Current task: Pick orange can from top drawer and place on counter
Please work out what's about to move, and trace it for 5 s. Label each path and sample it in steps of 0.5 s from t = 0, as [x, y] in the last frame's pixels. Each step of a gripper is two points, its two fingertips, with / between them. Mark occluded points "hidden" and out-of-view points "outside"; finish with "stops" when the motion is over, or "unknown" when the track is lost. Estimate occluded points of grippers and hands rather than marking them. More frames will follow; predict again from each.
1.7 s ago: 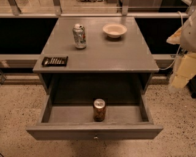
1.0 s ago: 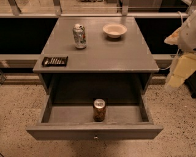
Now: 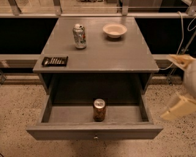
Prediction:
robot gripper: [168, 57]/[159, 118] [176, 65]/[164, 131] [179, 68]/[165, 135] [160, 57]/[150, 116] [151, 54]/[142, 110] [145, 56]/[137, 111] [132, 65]/[124, 115] [126, 74]/[115, 121] [122, 75]/[111, 121] [117, 76]/[106, 121] [113, 79]/[103, 120]

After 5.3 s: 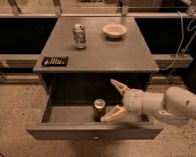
orange can: [100, 110] [100, 110] [100, 110] [100, 110] [100, 110] [98, 110] [96, 109] [101, 102] [113, 88] [122, 63] [120, 43]
robot gripper: [111, 80]/[101, 120] [109, 83]/[98, 115] [108, 85]/[97, 113] [106, 86]/[95, 113] [104, 89]/[93, 115] [97, 92]/[90, 113] [91, 95]/[88, 110] [95, 88]/[92, 103] [106, 72]/[103, 88] [116, 46]/[113, 61] [117, 25]/[111, 37]

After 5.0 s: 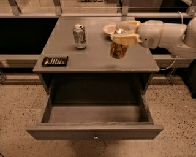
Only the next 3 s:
orange can: [120, 43] [117, 43] [115, 49] [113, 49] [112, 48] stops
robot gripper: [117, 25]/[111, 37] [114, 26]/[108, 36] [112, 33]/[106, 42] [111, 32]/[104, 42] [111, 32]/[103, 43] [132, 25]/[115, 52] [150, 23]/[132, 54]

